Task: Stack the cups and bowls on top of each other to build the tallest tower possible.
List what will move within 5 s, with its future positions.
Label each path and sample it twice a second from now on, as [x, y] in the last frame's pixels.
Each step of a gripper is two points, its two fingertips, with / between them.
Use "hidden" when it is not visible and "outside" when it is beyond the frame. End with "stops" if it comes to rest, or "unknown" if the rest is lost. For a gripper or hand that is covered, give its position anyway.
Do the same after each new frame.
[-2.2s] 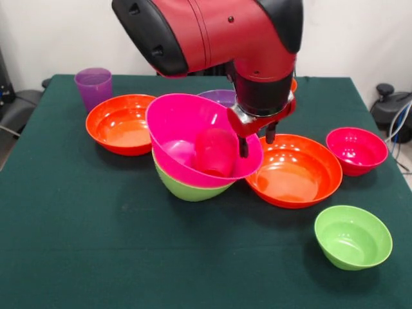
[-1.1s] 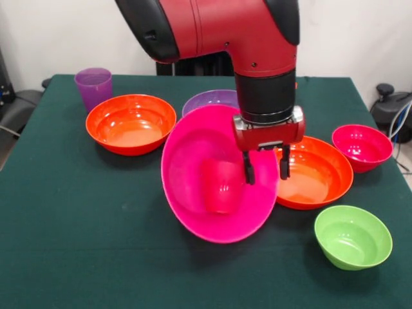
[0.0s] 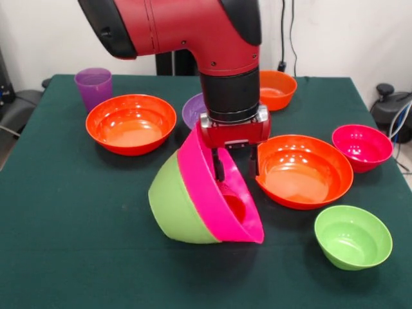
large pink bowl: [218, 187] [211, 187] [185, 171] [161, 178] [160, 181] [181, 181] [220, 181] [226, 182] stops
large green bowl: [187, 200] [183, 207] [178, 201] [183, 200] [187, 200] [198, 203] [219, 205] [223, 207] stops
red cup: [221, 205] [220, 200] hidden hidden hidden [178, 191] [219, 187] [227, 185] [225, 184] stops
robot gripper: [220, 180]/[254, 178] [203, 176]/[238, 174] [152, 170]/[185, 169] [138, 183]/[171, 177] [154, 197]/[187, 188] [191, 208]/[225, 197] [237, 208]/[271, 197] [242, 207]/[276, 196] [237, 206]/[272, 195] [232, 190]/[267, 179] [226, 169]/[260, 158]

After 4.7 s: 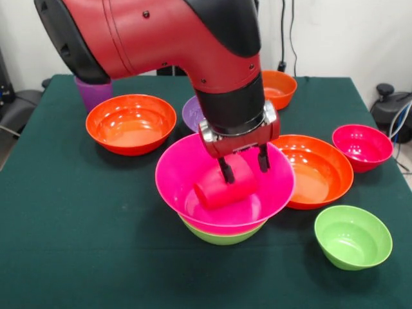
large pink bowl: [225, 183] [225, 183] [225, 183] [225, 183] [225, 181] [225, 181] [224, 182] [227, 182] [233, 188] [238, 193] [239, 194]
large green bowl: [223, 207] [223, 207] [223, 207] [223, 207] [223, 206] [223, 205] [222, 206] [225, 207] [230, 213] [234, 218] [235, 220]
red cup: [226, 182] [224, 181] [224, 180] [227, 183] [232, 185] [234, 187] [234, 189] [235, 198] [236, 207] [236, 213] [237, 214]
robot gripper: [230, 182]/[265, 171] [223, 159]/[257, 149] [216, 153]/[249, 143] [214, 164]/[245, 154] [218, 172]/[248, 161] [220, 176]/[249, 165] [219, 178]/[249, 166] [231, 179]/[261, 168] [239, 185]/[271, 174] [240, 191]/[274, 180] [239, 191]/[273, 181]

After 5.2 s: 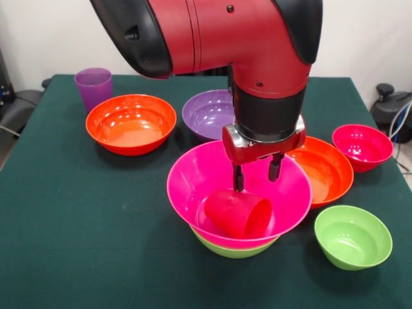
red cup: [238, 214] [243, 209] [249, 200] [249, 201] [249, 201] [249, 201] [249, 200] [248, 200] stops
robot gripper: [238, 191]/[273, 180] [225, 177]/[261, 169] [211, 173]/[252, 169] [212, 172]/[256, 176] [220, 171]/[261, 185] [218, 188]/[257, 206] [228, 207]/[268, 225] [260, 214]/[300, 231] [279, 211]/[319, 226] [274, 195]/[312, 211] [264, 163]/[300, 179]

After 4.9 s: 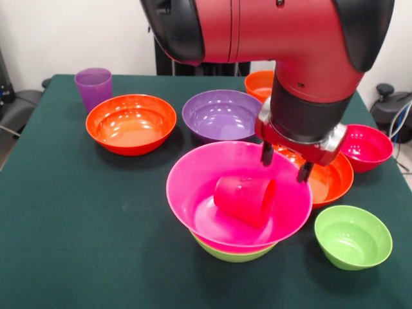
robot gripper: [265, 165]/[301, 182] [260, 153]/[296, 171] [256, 164]/[293, 182] [254, 173]/[292, 189] [257, 167]/[297, 180] [256, 160]/[295, 171] [209, 142]/[247, 153] [93, 104]/[135, 112] [63, 71]/[105, 79] [93, 64]/[132, 70] [114, 78]/[151, 82]

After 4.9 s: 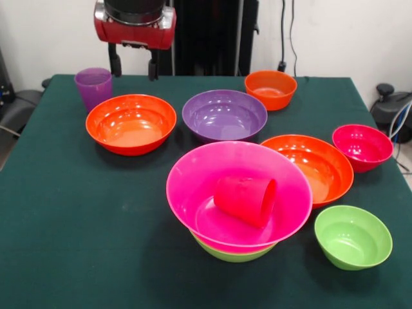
robot gripper: [117, 76]/[153, 80] [106, 88]/[141, 92] [97, 80]/[133, 84] [102, 63]/[137, 67] [117, 72]/[150, 75] [147, 103]/[177, 103] [162, 120]/[191, 119] [167, 128]/[196, 126] [151, 124]/[180, 123] [130, 120]/[160, 120] [129, 130]/[157, 129]

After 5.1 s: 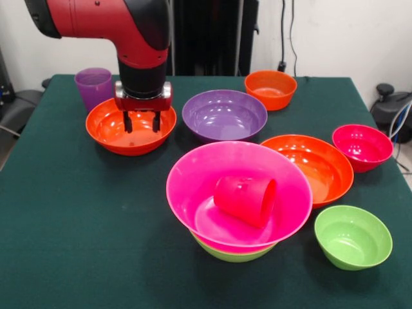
robot gripper: [129, 132]/[156, 131] [133, 137]/[160, 136] [133, 137]/[160, 136] [135, 137]/[162, 136] [139, 137]/[166, 136] [142, 134]/[170, 134] [140, 131]/[169, 131] [137, 132]/[167, 132] [142, 136]/[171, 136] [147, 140]/[178, 139] [151, 142]/[181, 141]

